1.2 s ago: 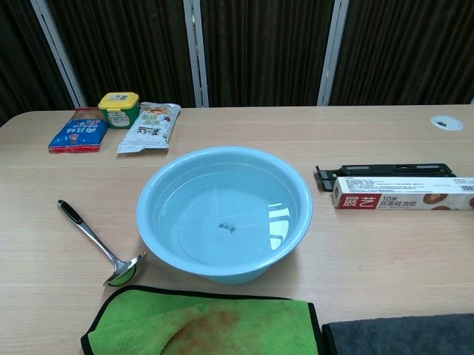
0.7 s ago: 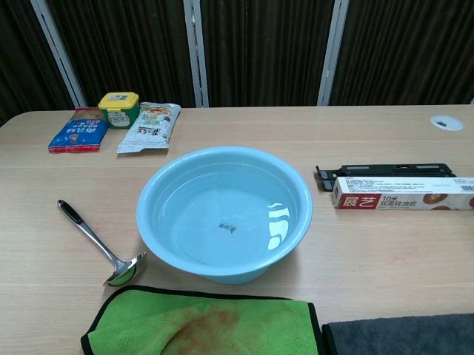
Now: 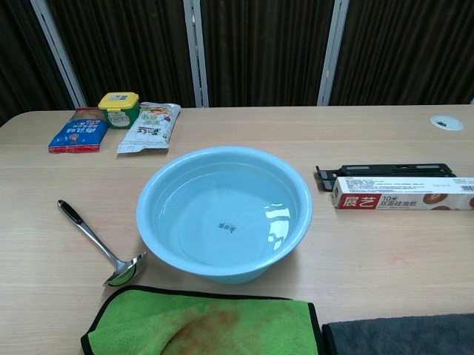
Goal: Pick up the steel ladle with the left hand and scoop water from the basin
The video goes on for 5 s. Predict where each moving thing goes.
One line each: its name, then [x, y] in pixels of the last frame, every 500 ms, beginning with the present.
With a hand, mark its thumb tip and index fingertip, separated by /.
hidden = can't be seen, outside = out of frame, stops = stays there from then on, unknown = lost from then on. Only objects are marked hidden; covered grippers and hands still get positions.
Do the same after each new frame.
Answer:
steel ladle with black handle: [104, 248] [104, 248] [104, 248] [104, 248] [104, 248] [104, 248] [104, 248] [106, 247] [114, 251] [127, 263] [128, 272]
left five-fingered robot hand: outside [16, 219]/[31, 202] [35, 228]/[52, 207] [54, 234]/[69, 214] [73, 238]/[82, 223] [81, 238]/[92, 224] [86, 242]/[97, 229] [89, 240]/[98, 229] [91, 240]/[97, 233] [90, 246]/[95, 240] [83, 240]/[91, 233]

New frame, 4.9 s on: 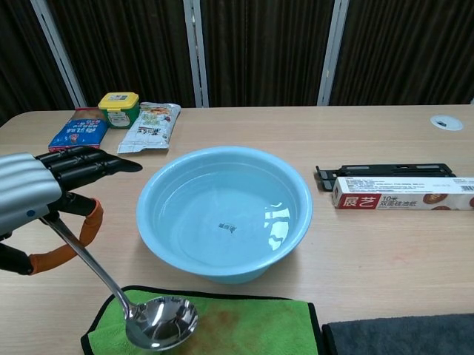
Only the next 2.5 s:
steel ladle with black handle: [121, 280] [159, 240] [170, 206] [181, 202] [183, 193] [179, 165]
left five-fingered robot hand: [76, 250]/[83, 243] [113, 201]/[121, 195] [131, 179]/[137, 174] [146, 182]/[151, 176] [151, 174]/[155, 169] [147, 143]/[152, 138]

